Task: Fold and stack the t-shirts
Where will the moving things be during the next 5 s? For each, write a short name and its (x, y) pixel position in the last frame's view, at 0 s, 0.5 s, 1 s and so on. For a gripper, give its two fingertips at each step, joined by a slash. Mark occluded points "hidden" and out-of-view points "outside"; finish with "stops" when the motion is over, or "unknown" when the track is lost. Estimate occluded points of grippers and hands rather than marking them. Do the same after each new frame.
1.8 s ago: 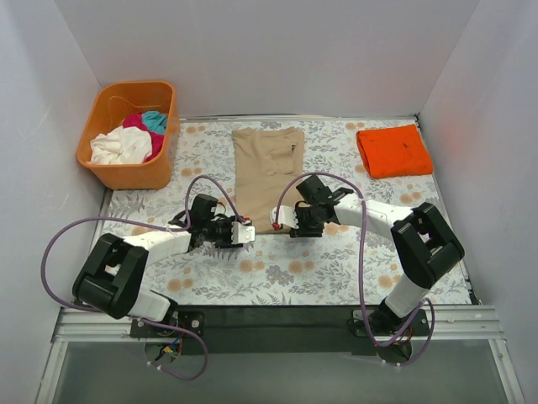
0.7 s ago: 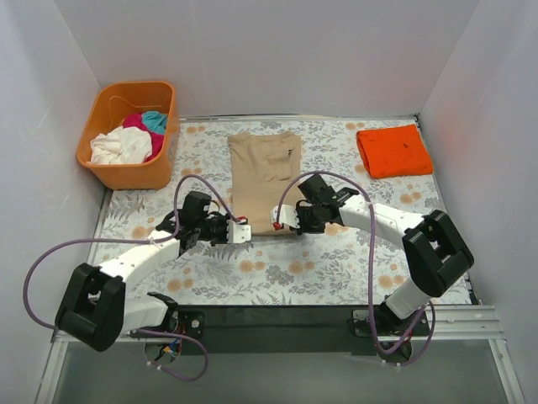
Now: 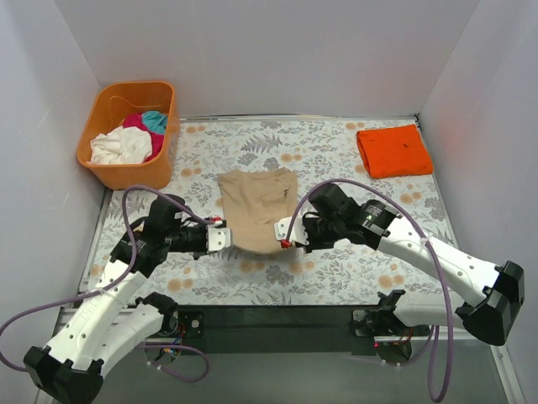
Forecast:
robot's left gripper: (231, 241)/(231, 244) (226, 197)/(228, 201) (220, 172)/(221, 175) (221, 176)/(223, 178) (218, 164)/(224, 169) (231, 175)/(240, 178) (231, 208)/(239, 206) (242, 198)/(245, 197) (241, 181)/(243, 179) (237, 183)/(241, 182) (232, 223)/(236, 225)
robot's right gripper: (304, 241)/(304, 240) (302, 192)/(302, 191) (292, 167)/(292, 166) (288, 169)/(288, 168) (287, 166)/(288, 159) (277, 172)/(282, 161) (279, 200)/(284, 197) (290, 193)/(294, 192) (281, 170)/(284, 170) (286, 175)/(291, 174) (281, 220)/(285, 218)

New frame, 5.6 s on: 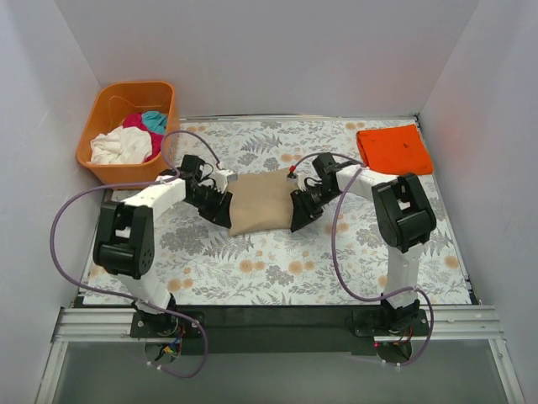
tan t-shirt: (261, 202) (261, 202) (261, 202) (261, 202) (262, 201) (262, 201) (264, 201) (266, 200) (287, 199) (332, 173) (351, 155)
robot's left gripper: (225, 223)/(232, 227) (278, 210)/(282, 229) (297, 219)/(298, 233) (300, 221)/(300, 224) (297, 211)/(298, 214) (299, 214)/(300, 217) (302, 210)/(303, 213) (303, 208)/(304, 211) (298, 193)/(306, 207) (275, 175)/(286, 187) (272, 181)/(283, 193)
robot's right gripper: (291, 230)/(295, 228) (309, 211)/(319, 210) (309, 215)/(320, 218) (307, 215)/(319, 220) (297, 207)/(307, 217) (285, 198)/(294, 209) (280, 193)/(290, 202) (286, 194)/(290, 196) (305, 187)/(306, 187) (346, 159)/(347, 158) (370, 131)/(371, 130)

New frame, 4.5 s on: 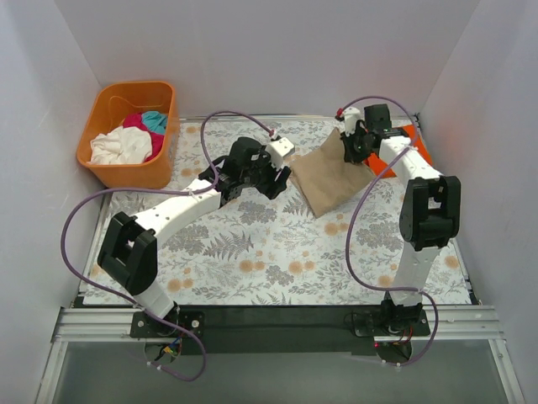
tan t-shirt: (332, 173) (351, 155) (369, 139) (377, 133) (382, 139) (387, 146) (390, 148) stops
robot's left gripper: (275, 175)/(286, 187) (272, 181)/(283, 193) (271, 183)/(282, 194) (271, 183)/(282, 194) (271, 184)/(282, 196) (271, 188)/(281, 199) (271, 188)/(282, 199) (270, 189)/(282, 201) (262, 184)/(277, 195) stops
robot's right gripper: (346, 159)/(347, 158) (370, 131)/(371, 130) (376, 122)/(377, 121) (386, 117)/(388, 116) (399, 123)/(401, 123) (408, 131)/(409, 131) (412, 145)/(413, 144) (411, 146)/(426, 138) (425, 126)/(443, 117) (432, 129)/(433, 129) (432, 151)/(433, 151)

